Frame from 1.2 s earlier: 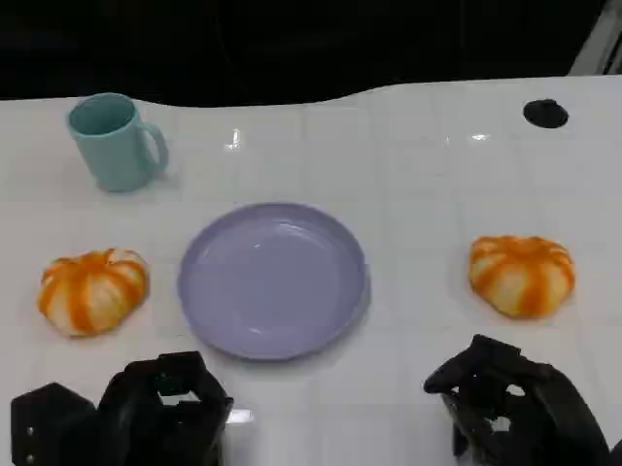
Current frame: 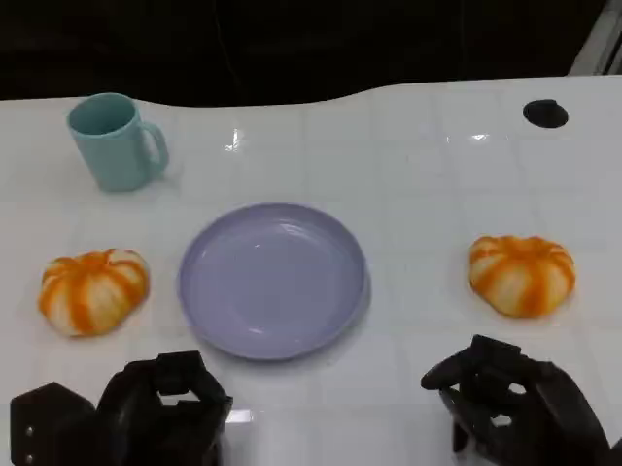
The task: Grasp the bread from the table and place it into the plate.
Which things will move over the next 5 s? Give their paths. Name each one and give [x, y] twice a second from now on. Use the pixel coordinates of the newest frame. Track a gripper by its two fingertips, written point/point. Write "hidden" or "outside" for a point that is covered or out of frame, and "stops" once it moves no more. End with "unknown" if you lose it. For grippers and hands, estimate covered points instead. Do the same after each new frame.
orange striped bread roll: [522, 276] [522, 276] [522, 276] [522, 276] [522, 276] [522, 276] [522, 273] [523, 272] [518, 266] [479, 249] [399, 251]
right gripper: [441, 390]/[422, 384] [440, 375]/[419, 322] [454, 366]/[433, 273] [476, 354]/[453, 250] [487, 334]/[468, 233] [491, 325]/[477, 229] [492, 321]/[480, 235] [490, 307]/[481, 251] [484, 303]/[478, 259] [447, 285]/[442, 247] [375, 292]/[366, 254]

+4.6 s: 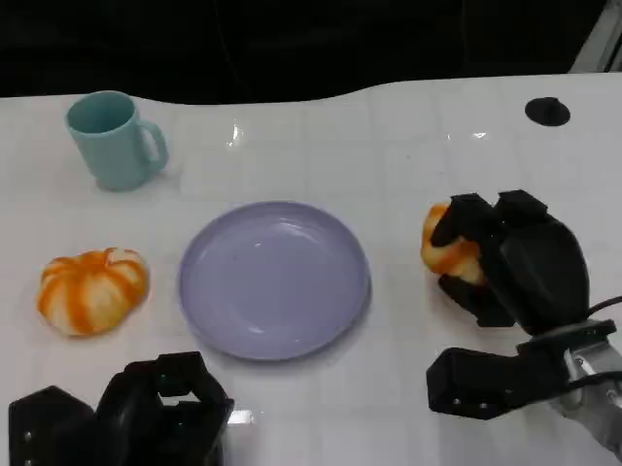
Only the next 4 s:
orange striped bread roll: [469, 245] [382, 253] [328, 264] [292, 275] [296, 282] stops
left gripper: [217, 455]/[228, 405] [218, 455]/[229, 405] [222, 457]/[233, 407] [225, 458]/[236, 410] [226, 458]/[236, 411] [226, 458]/[238, 411] [229, 457]/[241, 409] stops
right gripper: [438, 281]/[433, 244] [360, 295]/[349, 257] [310, 305]/[292, 265] [274, 312]/[248, 263] [270, 310]/[239, 231] [291, 322]/[266, 237] [332, 327]/[310, 283] [384, 352]/[364, 348] [428, 395]/[407, 395]

